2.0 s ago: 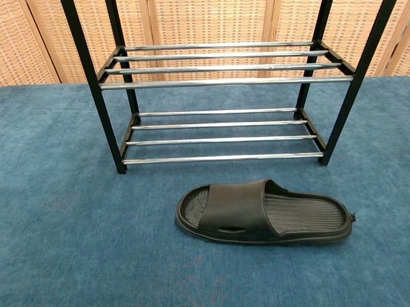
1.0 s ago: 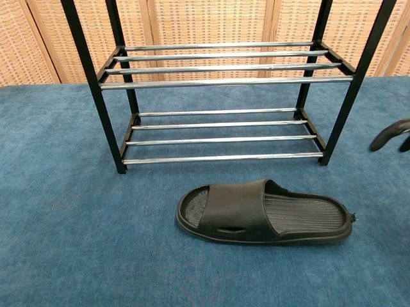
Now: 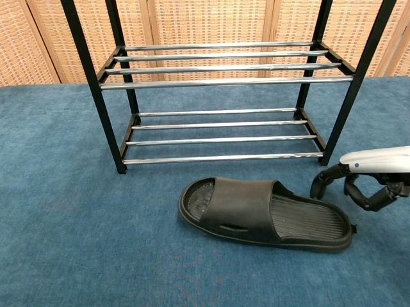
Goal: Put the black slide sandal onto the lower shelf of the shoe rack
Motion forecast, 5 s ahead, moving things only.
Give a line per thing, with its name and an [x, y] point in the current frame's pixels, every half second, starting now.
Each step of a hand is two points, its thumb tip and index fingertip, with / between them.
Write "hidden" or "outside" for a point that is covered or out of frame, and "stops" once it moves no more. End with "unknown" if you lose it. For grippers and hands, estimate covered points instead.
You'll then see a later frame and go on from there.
black slide sandal: [265, 214] [274, 236] [272, 242] [272, 242] [272, 242] [272, 242] [298, 249] [339, 251] [364, 246] [370, 247] [370, 247]
white five-fingered robot hand: [348, 186]/[316, 200] [346, 222]/[318, 248] [289, 240]/[253, 267] [246, 197]/[216, 219] [205, 185]/[186, 208] [199, 195]/[186, 213] [244, 199]/[232, 209] [315, 194]/[306, 202] [371, 185]/[363, 194] [386, 188]/[349, 178] [378, 234]/[285, 167]

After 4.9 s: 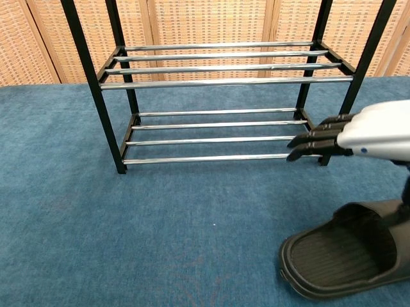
black slide sandal: [370, 247] [370, 247] [370, 247] [370, 247] [370, 247] [369, 246] [364, 244] [330, 230] [288, 203] [274, 160] [251, 145]
white five-fingered robot hand: [381, 223]/[288, 159] [369, 275]/[276, 199] [366, 294]/[277, 216] [365, 294]/[281, 221] [363, 295]/[281, 227] [359, 295]/[286, 234] [354, 294]/[285, 238] [335, 275]/[259, 229] [309, 246]/[228, 222] [291, 196]/[223, 188] [267, 178]/[203, 172]

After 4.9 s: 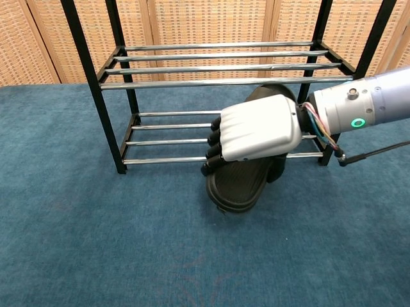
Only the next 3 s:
black slide sandal: [252, 147] [246, 139] [241, 132] [234, 133] stops
white five-fingered robot hand: [268, 180]/[204, 174] [261, 172]/[199, 166] [255, 162]/[194, 157] [256, 153]/[188, 149] [266, 162]/[190, 153] [333, 184]/[254, 143] [409, 173]/[398, 123]

